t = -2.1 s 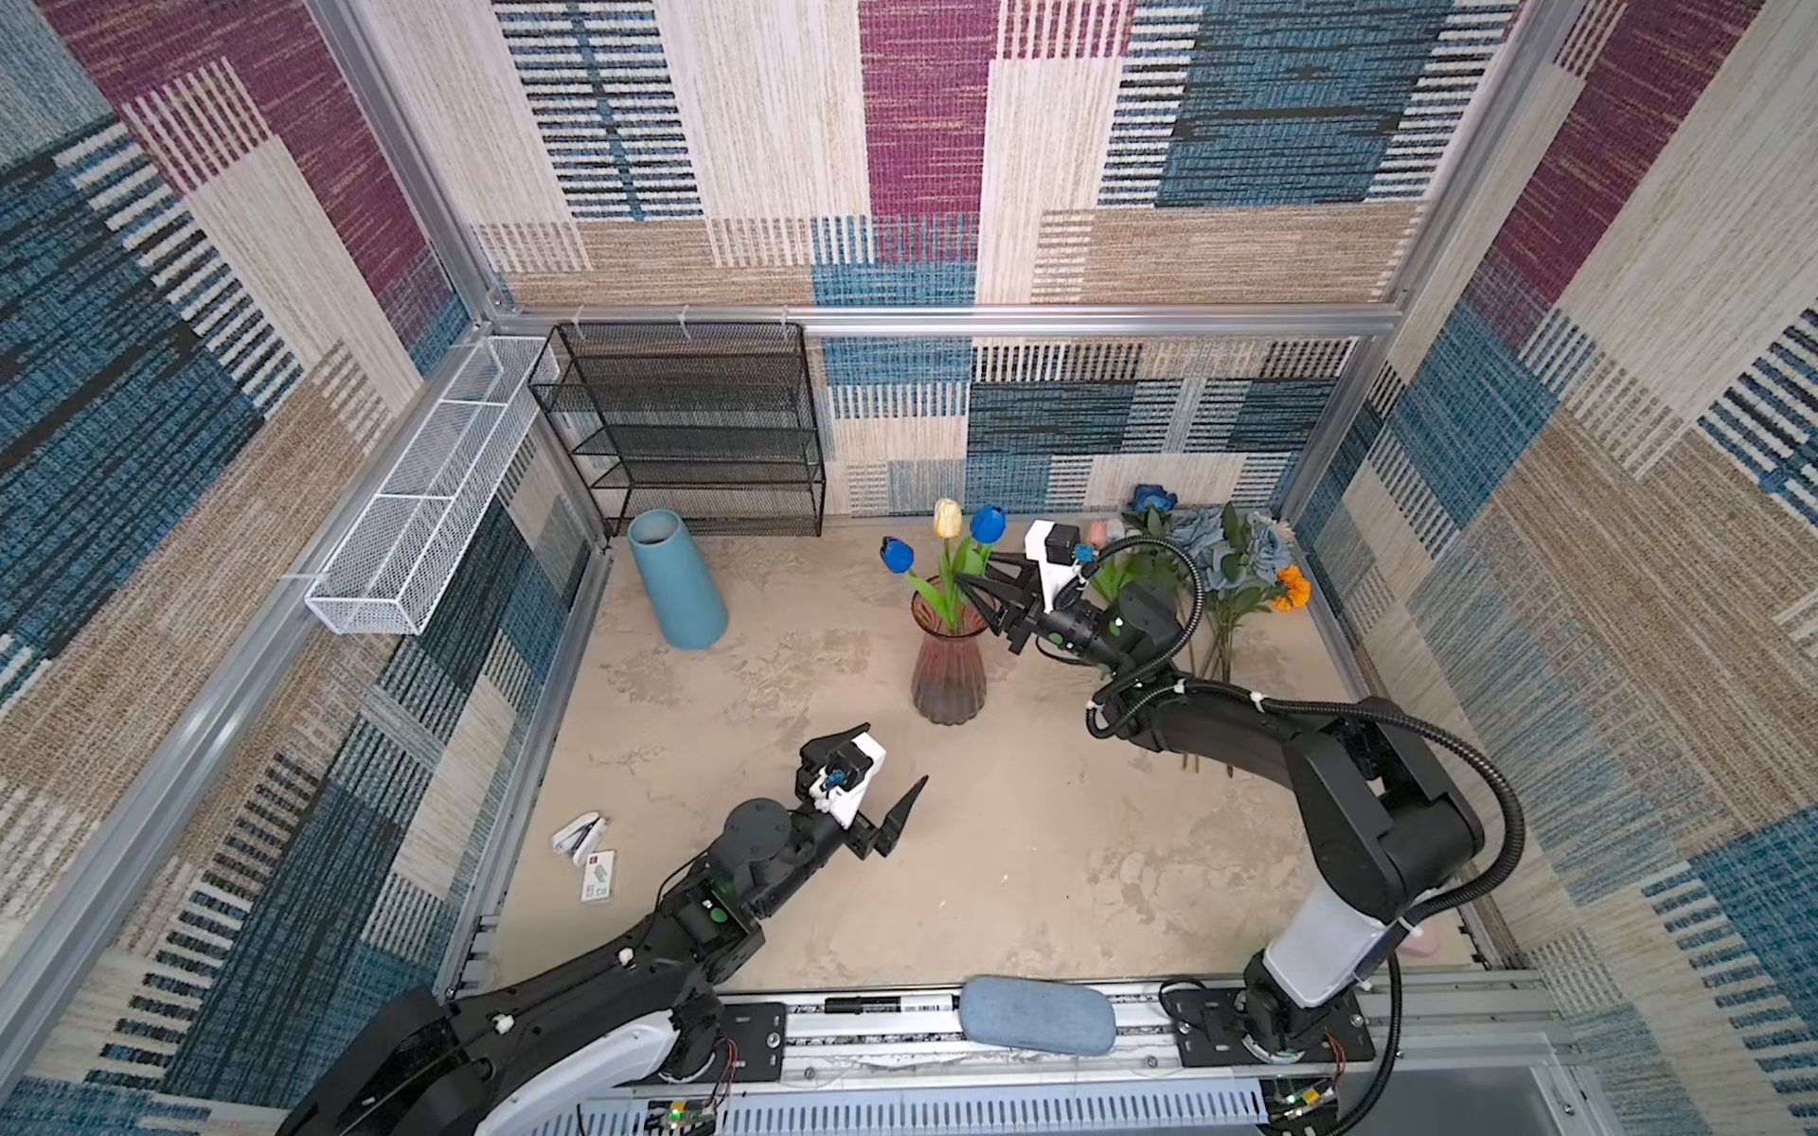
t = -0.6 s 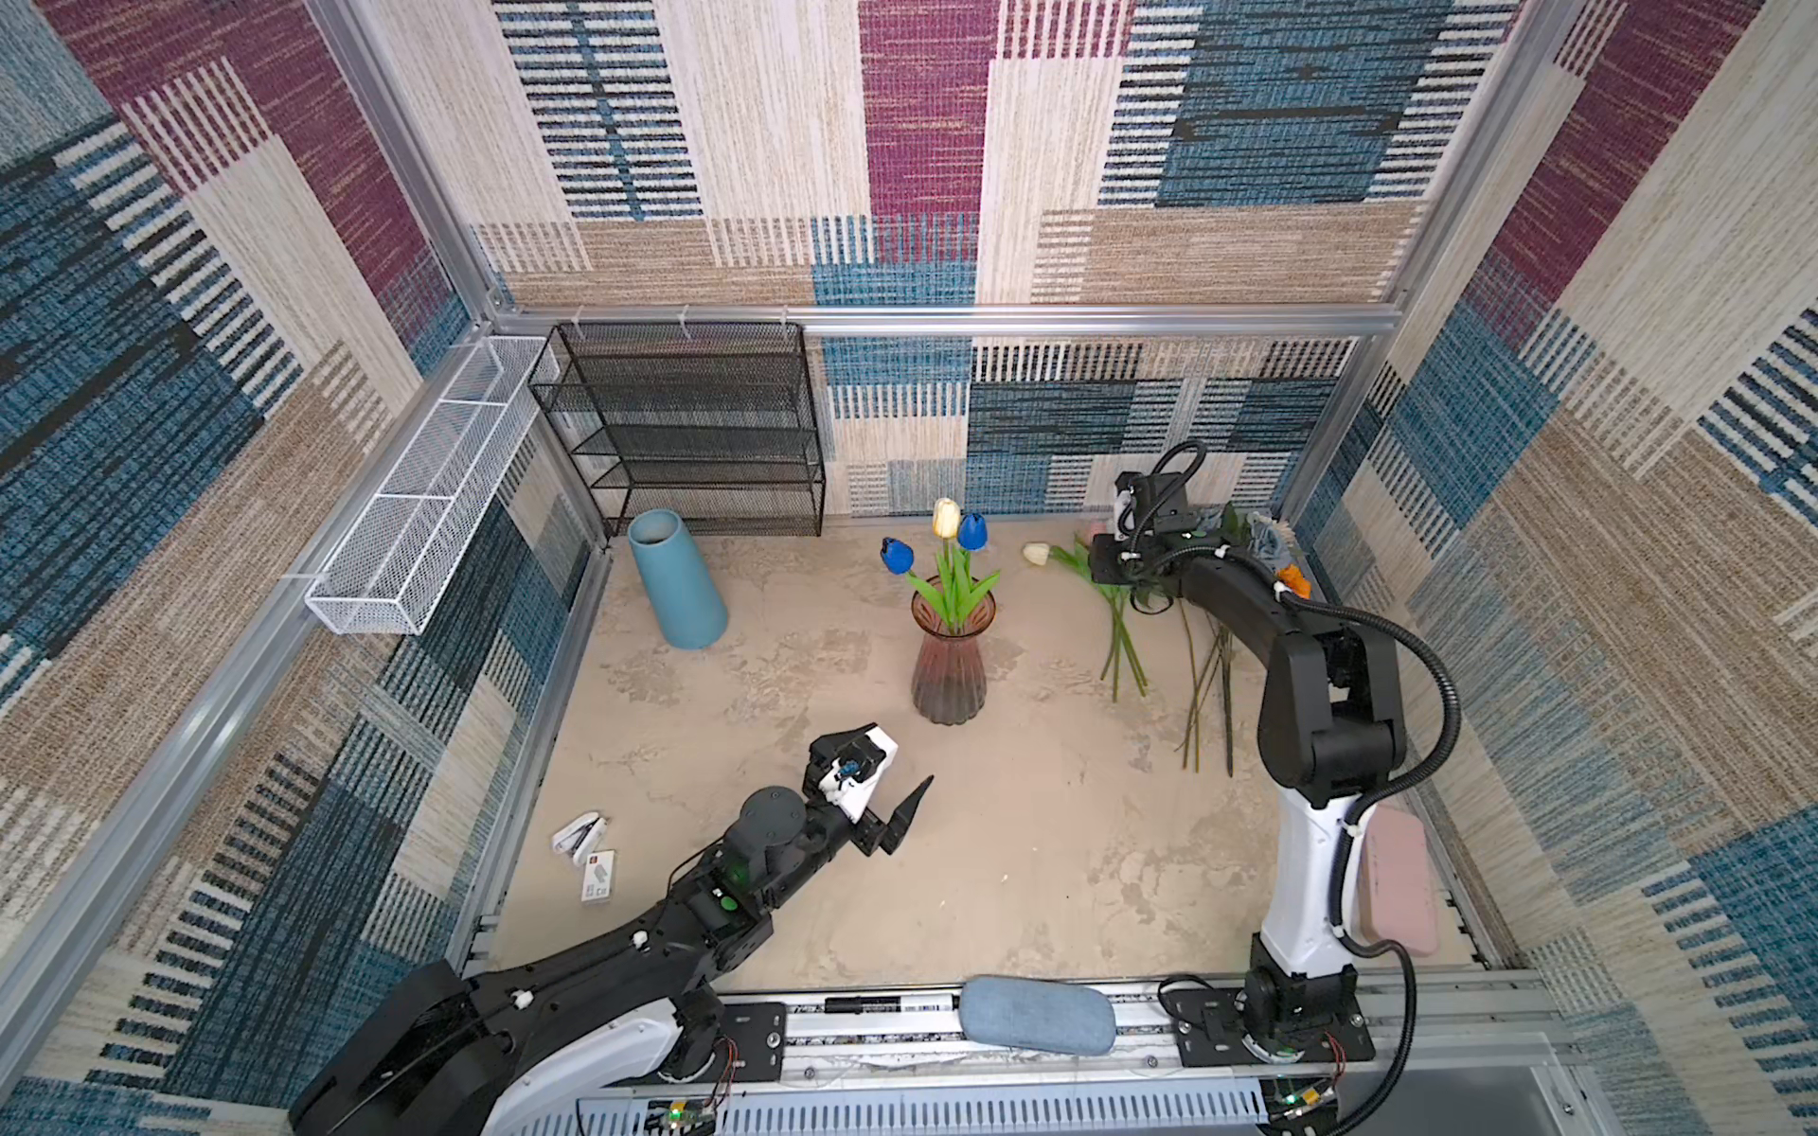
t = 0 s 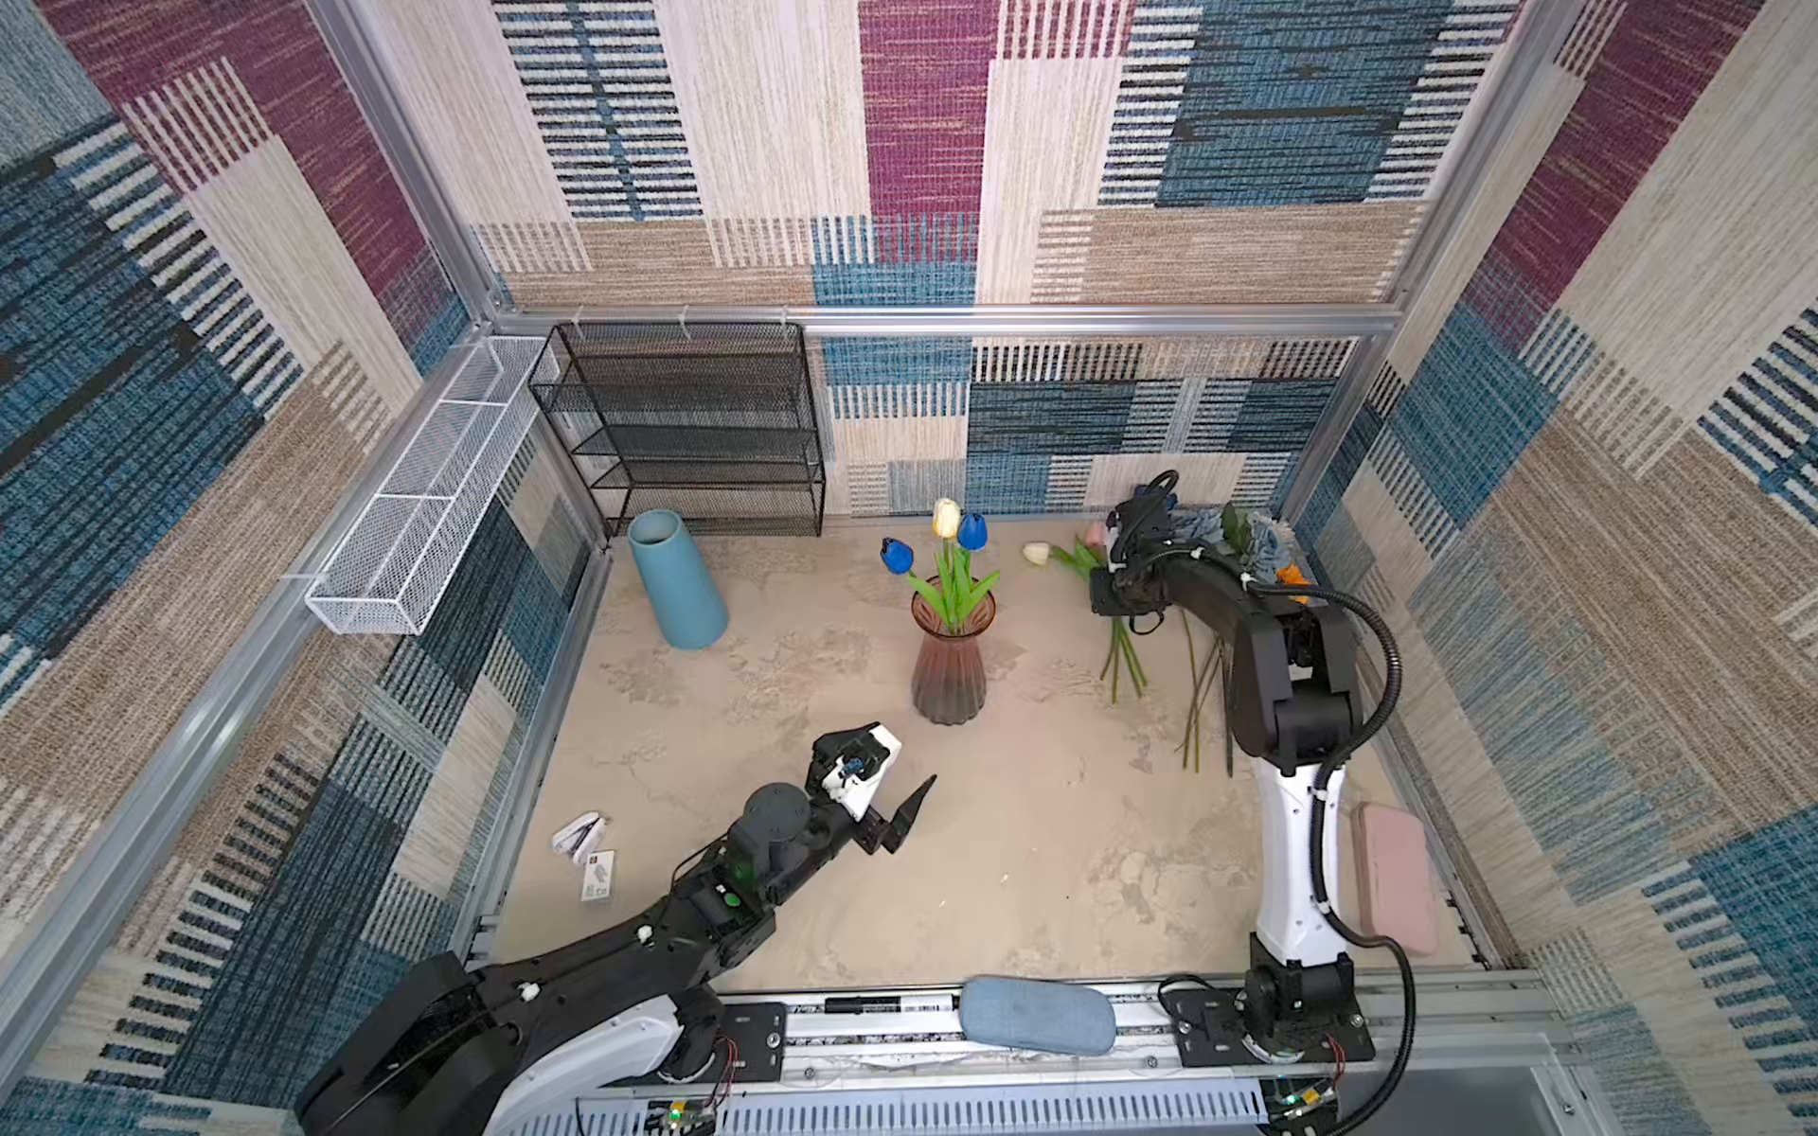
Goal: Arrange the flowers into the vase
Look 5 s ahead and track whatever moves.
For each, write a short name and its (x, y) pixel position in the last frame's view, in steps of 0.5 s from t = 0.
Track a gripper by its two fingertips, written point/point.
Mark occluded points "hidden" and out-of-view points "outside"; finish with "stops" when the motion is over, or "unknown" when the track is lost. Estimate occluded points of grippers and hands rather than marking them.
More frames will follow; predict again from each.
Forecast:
pink tulip: (1116, 599) (1111, 599) (1107, 574) (1074, 527) (992, 475) (965, 463) (949, 496) (936, 522) (924, 561) (923, 605) (932, 611)
robot's right gripper: (1101, 601)/(1115, 601) (1105, 604)/(1109, 604) (1109, 575)/(1112, 575) (1081, 542)/(1083, 542) (993, 506)/(994, 504) (956, 498)/(957, 496) (940, 524)/(941, 522) (932, 534)/(933, 532) (924, 568)/(928, 561) (939, 595)/(953, 573) (1054, 496)/(1090, 486)

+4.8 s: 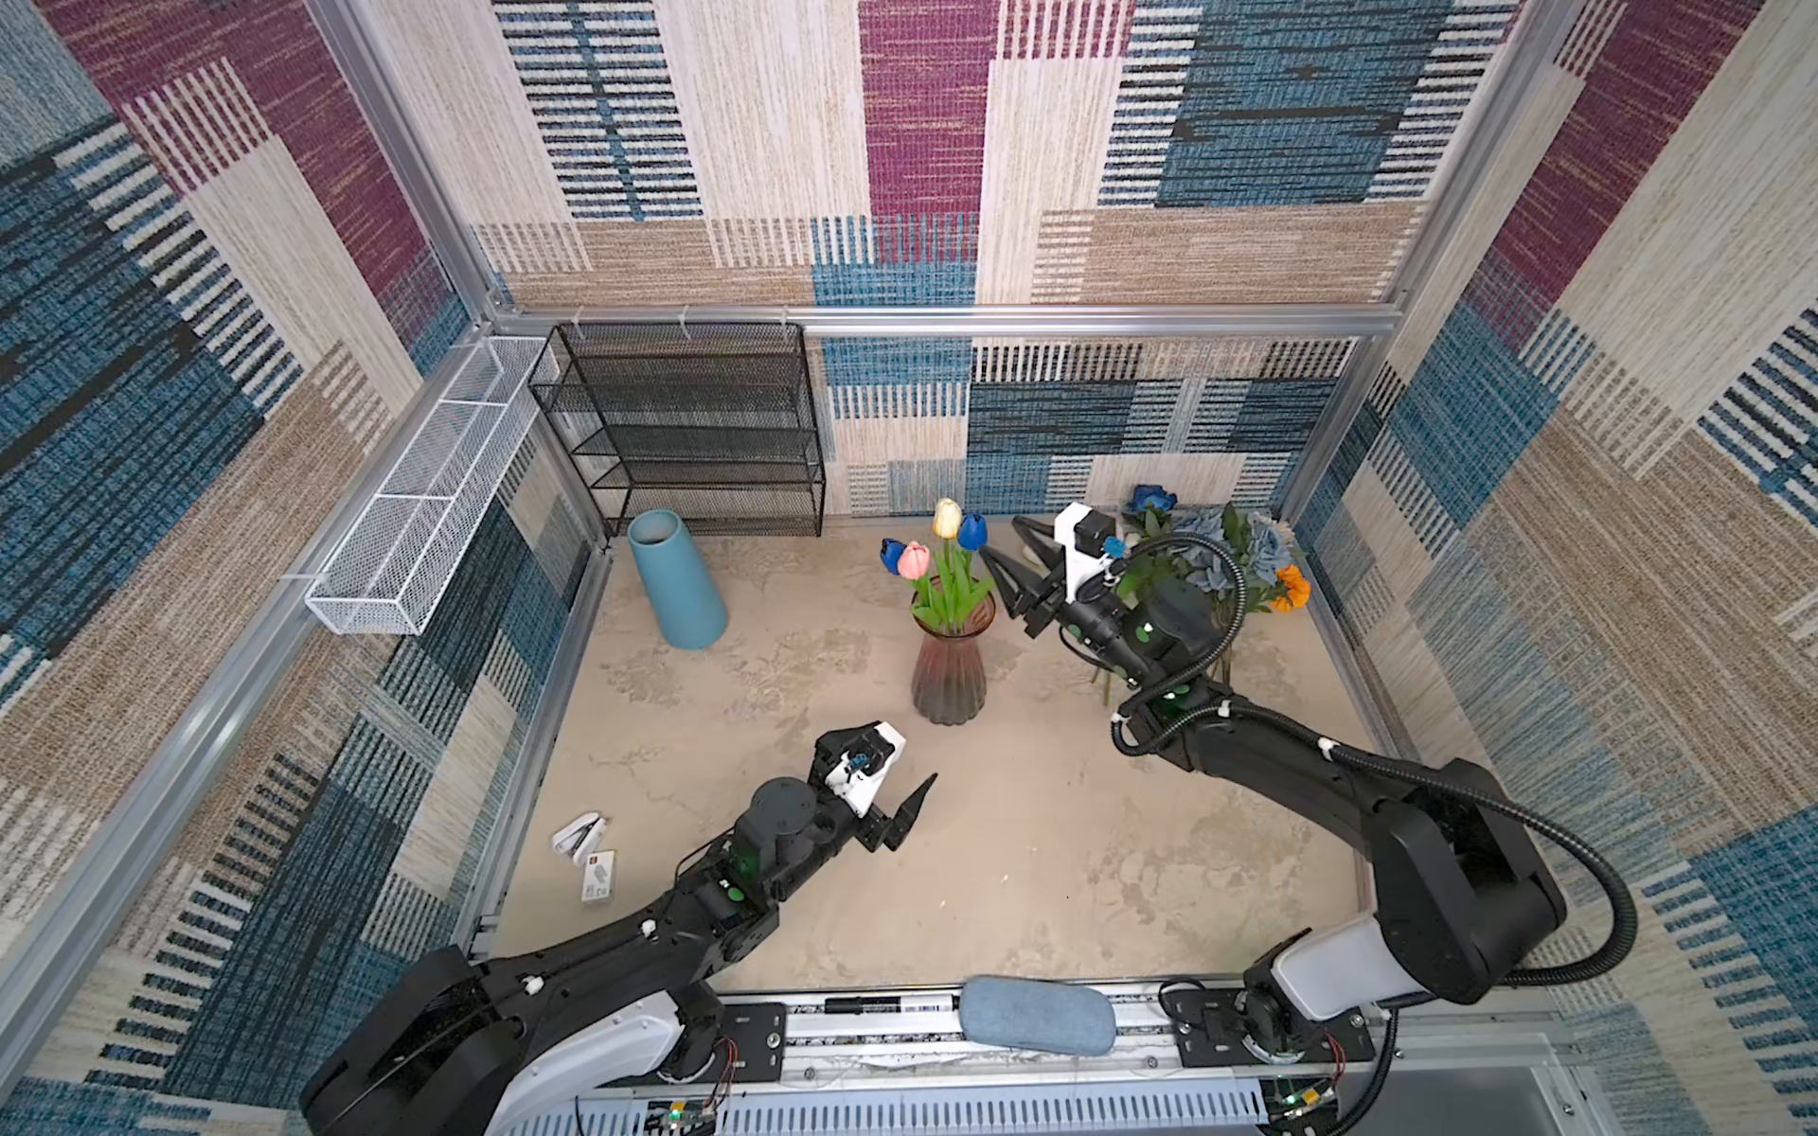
cream tulip with bent stem: (1088, 591) (1088, 591) (1088, 591) (1088, 591) (1085, 588) (1077, 558) (1070, 529) (1048, 510) (1006, 508) (967, 514) (944, 558)
robot's right gripper: (985, 546)/(1017, 520) (1087, 533)/(1106, 534) (1096, 593)/(1113, 593) (1095, 599)/(1108, 598) (1096, 602)/(1102, 601) (1106, 588)/(1108, 588) (1089, 551)/(1092, 550) (1072, 527)/(1073, 526) (1005, 488)/(1007, 486) (983, 527)/(984, 526) (975, 545)/(976, 544)

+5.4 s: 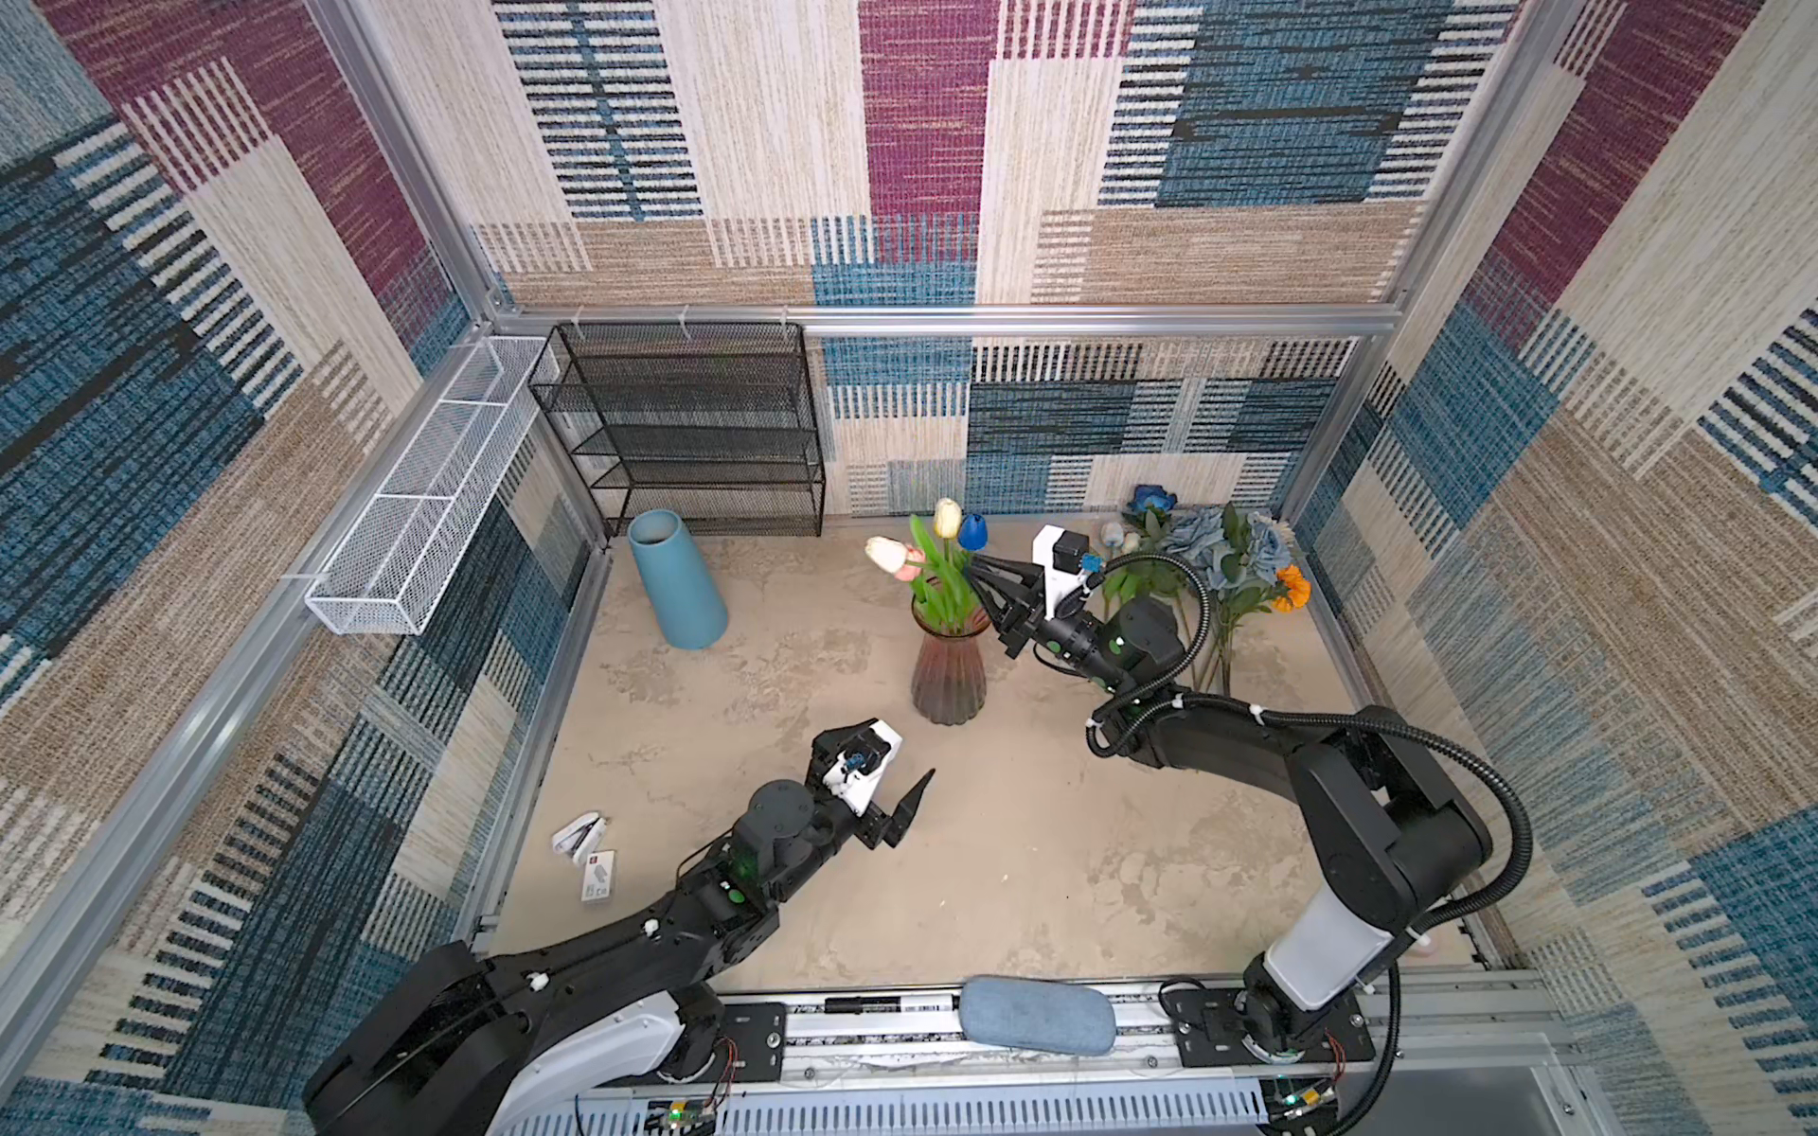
white tulip: (1105, 588) (1105, 588) (1105, 588) (1105, 588) (1105, 588) (1089, 594) (1048, 623) (1045, 636) (1045, 636) (1047, 636) (1051, 568)
robot's right gripper: (965, 568)/(974, 558) (983, 552)/(1000, 536) (1092, 506)/(1106, 505) (1093, 595)/(1106, 597) (1095, 618)/(1111, 619) (1089, 616)/(1093, 616) (1059, 654)/(1061, 653) (1036, 622)/(1056, 621) (1042, 647)/(1064, 644) (1049, 646)/(1050, 646) (1051, 582)/(1053, 582)

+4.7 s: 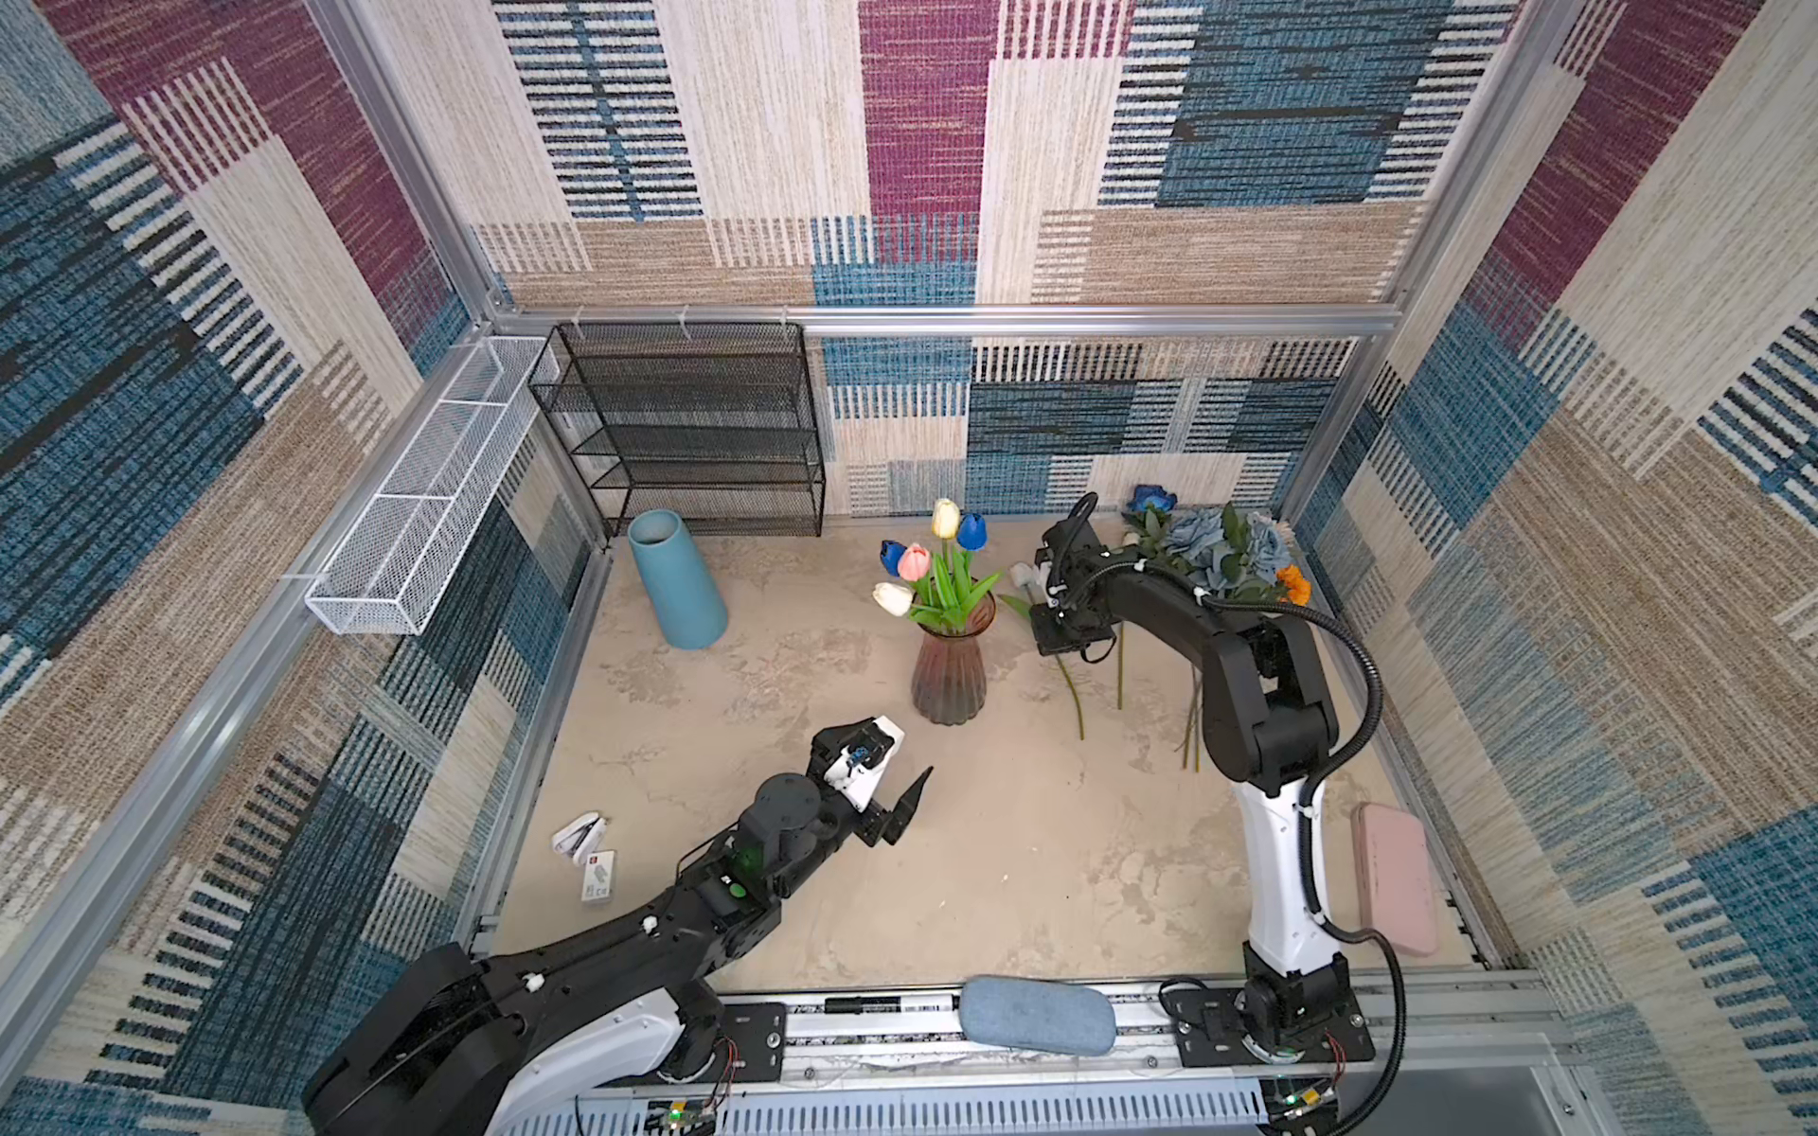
white tulip: (1048, 636) (1051, 525) (1042, 460) (1020, 465) (993, 494) (972, 551) (952, 608) stops
robot's right gripper: (1051, 644)/(1053, 644) (1048, 529)/(1050, 529) (1029, 495)/(1030, 493) (1003, 496)/(1005, 494) (984, 517)/(985, 515) (963, 548)/(966, 545) (953, 576)/(969, 558) (1021, 519)/(1061, 499) (1073, 590)/(1097, 592) (1115, 617)/(1140, 620) (1113, 610)/(1118, 610)

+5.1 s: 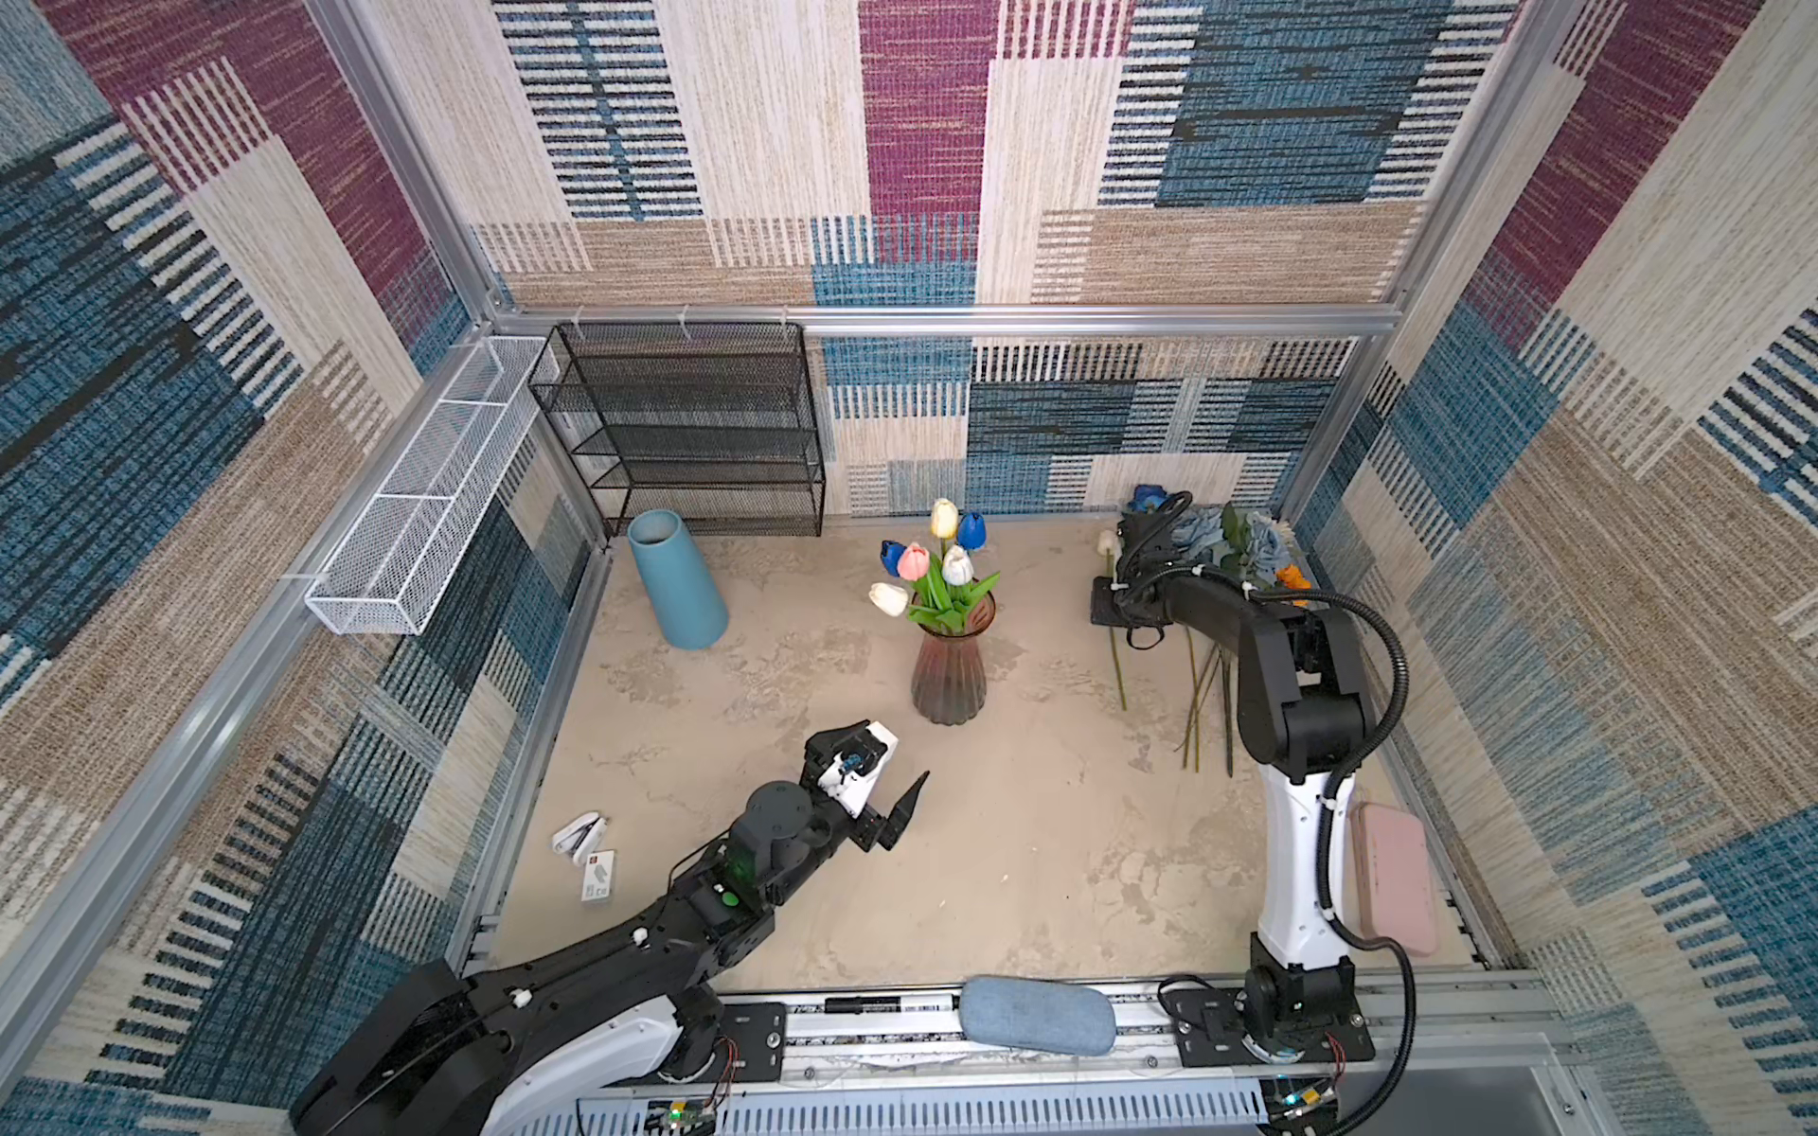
cream tulip with straight stem: (1111, 605) (1082, 579) (1071, 483) (1056, 448) (1024, 458) (996, 495) (983, 553) (982, 606) stops
robot's left gripper: (868, 725)/(924, 774) (868, 724)/(925, 773) (868, 726)/(925, 776) (871, 727)/(927, 778) (871, 726)/(927, 778) (870, 726)/(927, 777) (871, 726)/(927, 777) (871, 725)/(927, 777) (894, 660)/(957, 714) (901, 623)/(964, 664) (932, 591)/(994, 627)
robot's right gripper: (1105, 610)/(1108, 611) (1077, 585)/(1078, 585) (1071, 504)/(1073, 503) (1036, 486)/(1037, 484) (1001, 501)/(1002, 499) (989, 541)/(990, 539) (970, 576)/(971, 574) (976, 588)/(992, 568) (993, 611)/(1029, 570) (1030, 631)/(1077, 579) (1061, 658)/(1111, 607)

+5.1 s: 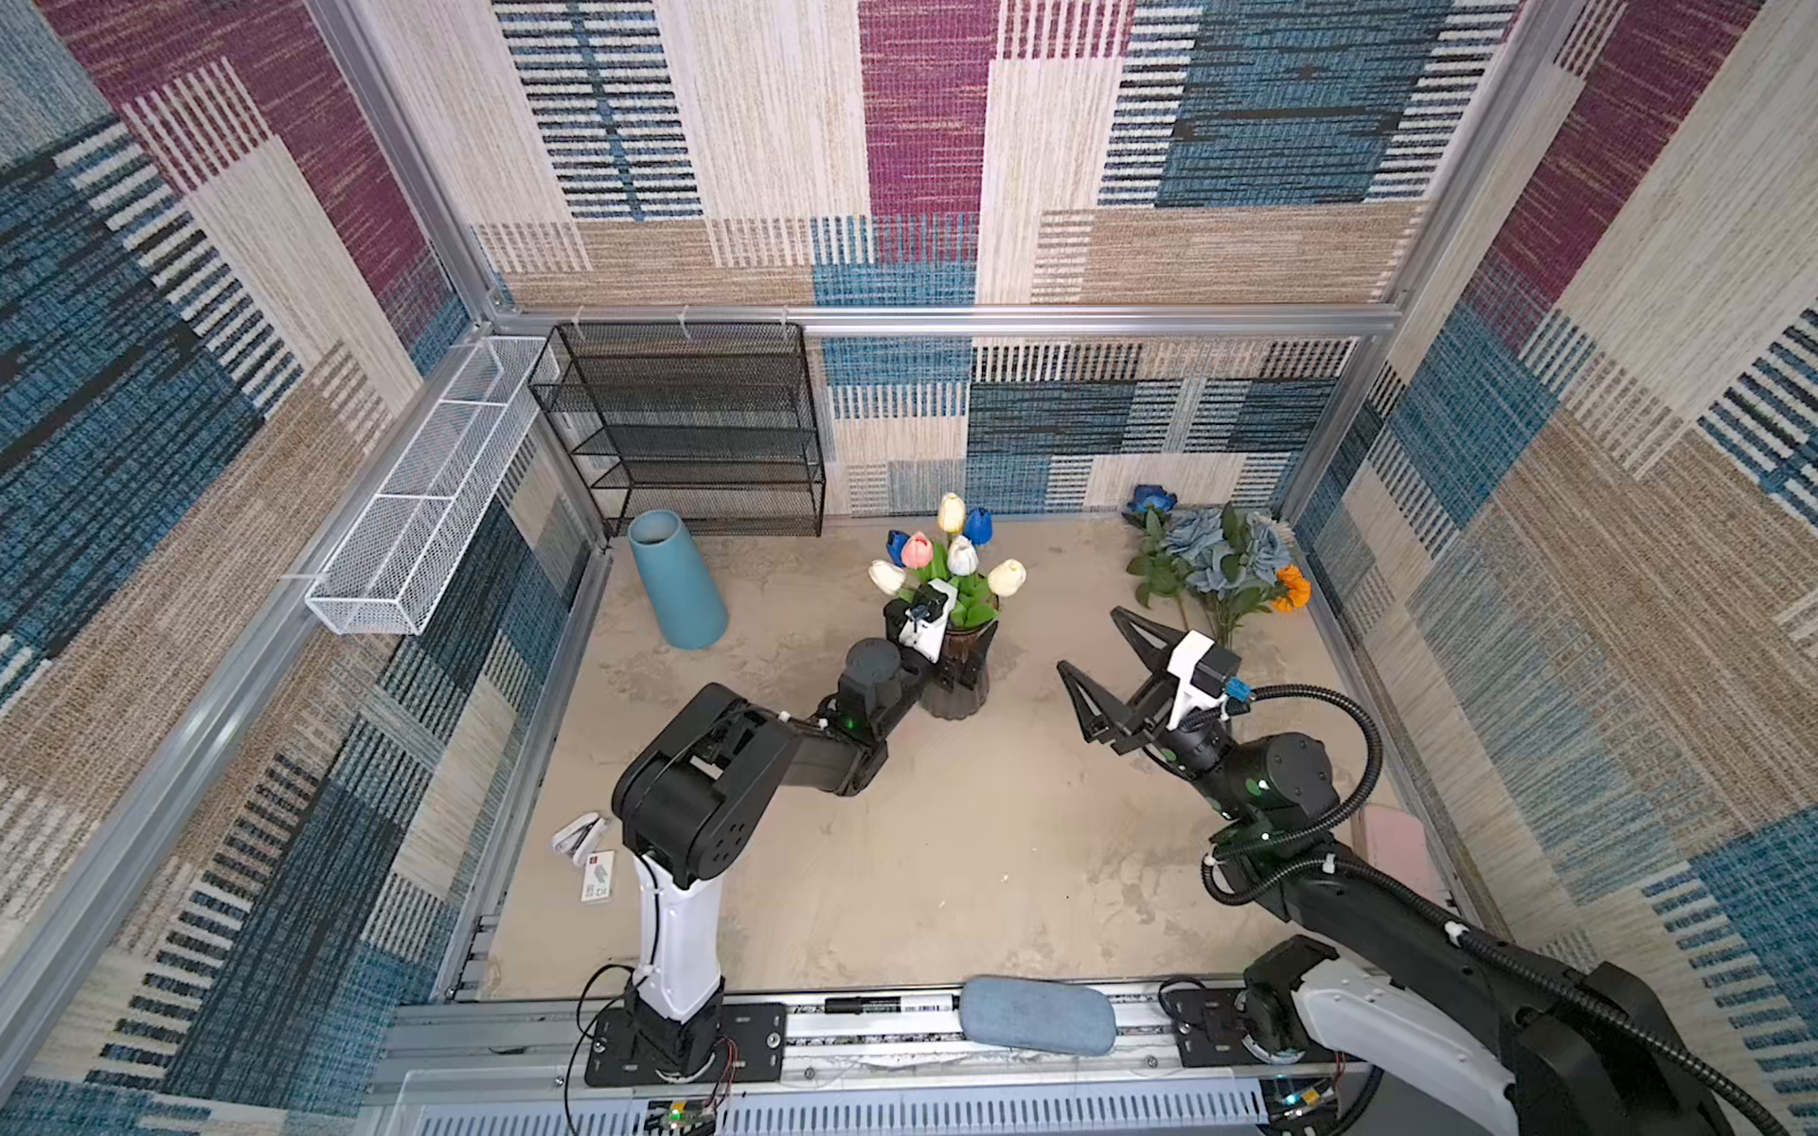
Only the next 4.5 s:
pink tulip: (935, 602) (941, 593) (937, 569) (925, 528) (913, 487) (905, 467) stops
cream tulip with bent stem: (926, 611) (931, 601) (929, 577) (918, 537) (907, 496) (899, 476) stops
white tulip: (960, 605) (965, 596) (960, 572) (946, 532) (933, 493) (924, 473) stops
cream tulip with straight stem: (983, 611) (989, 601) (983, 577) (966, 535) (949, 494) (940, 473) stops
reddish ribbed glass vase: (954, 656) (959, 647) (954, 624) (942, 585) (930, 546) (921, 527) stops
blue tulip: (969, 582) (975, 573) (971, 550) (956, 512) (942, 475) (933, 454) stops
robot's left gripper: (938, 592)/(995, 625) (955, 589)/(996, 614) (954, 561)/(993, 587) (932, 481)/(968, 503) (921, 467)/(955, 486) (911, 465)/(960, 493) (891, 488)/(942, 516) (869, 531)/(930, 570) (716, 613)/(797, 622) (628, 656)/(710, 641)
robot's right gripper: (1062, 663)/(1113, 612) (1063, 663)/(1116, 613) (1060, 663)/(1114, 615) (1066, 661)/(1123, 613) (1065, 657)/(1124, 609) (1060, 655)/(1119, 607) (1064, 656)/(1123, 606) (1060, 676)/(1123, 627) (1048, 716)/(1101, 672) (1049, 716)/(1103, 672)

